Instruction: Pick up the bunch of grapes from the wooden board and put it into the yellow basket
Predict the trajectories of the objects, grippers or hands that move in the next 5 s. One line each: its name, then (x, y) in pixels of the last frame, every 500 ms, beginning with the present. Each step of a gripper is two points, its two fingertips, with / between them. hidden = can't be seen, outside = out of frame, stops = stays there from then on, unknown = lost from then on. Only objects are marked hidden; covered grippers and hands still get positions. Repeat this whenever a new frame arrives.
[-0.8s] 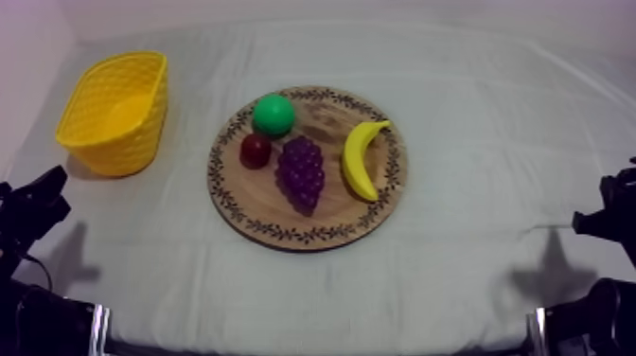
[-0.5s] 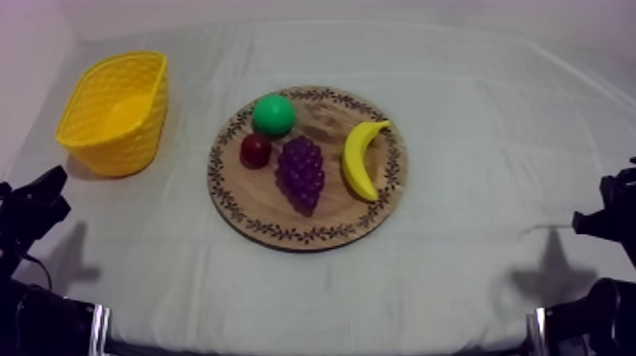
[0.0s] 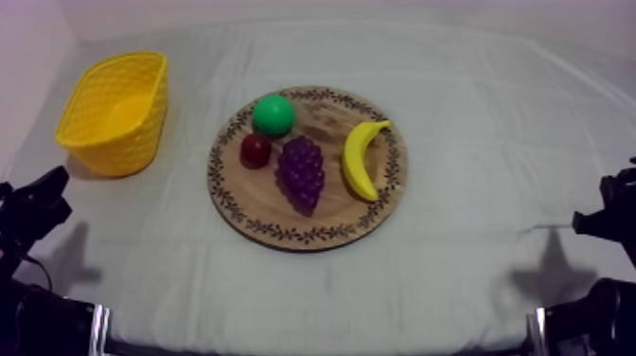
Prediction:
robot's left gripper: (64, 180)/(64, 180) (80, 181)/(80, 181) (78, 141)/(78, 141) (122, 114)/(122, 114) (220, 123)/(220, 123) (287, 135)/(287, 135) (272, 124)/(320, 130) (255, 124)/(334, 135) (259, 145)/(331, 159) (269, 153)/(337, 168) (265, 163)/(330, 176)

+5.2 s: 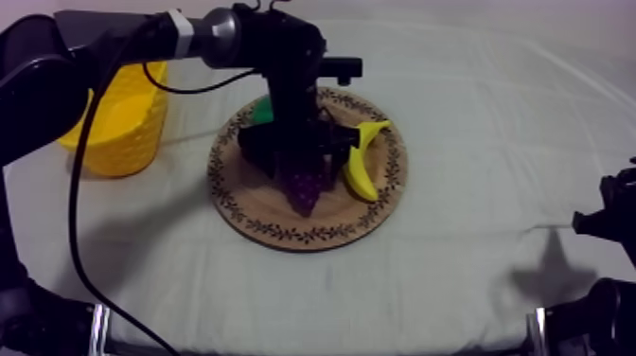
purple bunch of grapes: (302, 176) (304, 156) (296, 105) (242, 51) (174, 45) (154, 69) (135, 93) (124, 110) (126, 115) (129, 120) (129, 121)
robot's left gripper: (266, 165)/(327, 179) (279, 159)/(322, 171) (278, 102)/(327, 111) (225, 50)/(273, 51) (123, 37)/(162, 32) (79, 40)/(113, 32) (95, 87)/(128, 81) (86, 98)/(139, 89) (74, 87)/(108, 78) (68, 95)/(80, 93) (56, 115)/(63, 116)

